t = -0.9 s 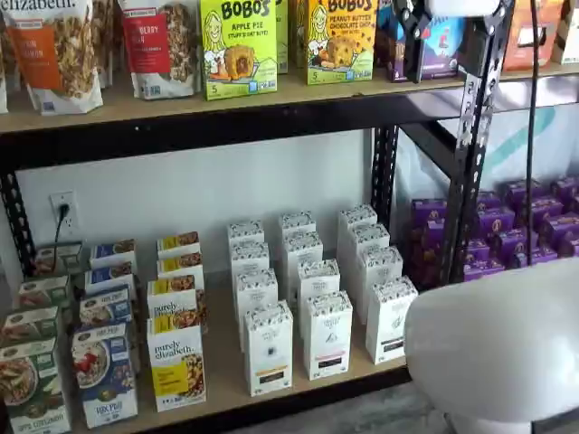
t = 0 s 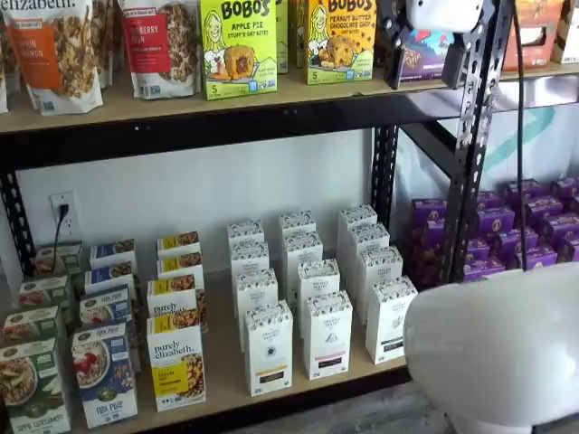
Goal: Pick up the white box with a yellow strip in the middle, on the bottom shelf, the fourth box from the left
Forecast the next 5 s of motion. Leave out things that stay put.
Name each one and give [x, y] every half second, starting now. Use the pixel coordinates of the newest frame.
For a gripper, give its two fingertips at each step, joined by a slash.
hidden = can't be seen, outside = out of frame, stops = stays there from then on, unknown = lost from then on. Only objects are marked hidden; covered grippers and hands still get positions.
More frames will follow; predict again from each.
gripper: [394, 79]/[447, 81] [380, 116]/[431, 113] [368, 148]/[417, 142] [352, 182]/[398, 175] [339, 209]/[384, 200] [313, 232]/[356, 224] [294, 246]/[335, 239] [284, 269]/[323, 262] [279, 288]/[317, 281] [276, 293]/[313, 285] [275, 291]/[310, 284]

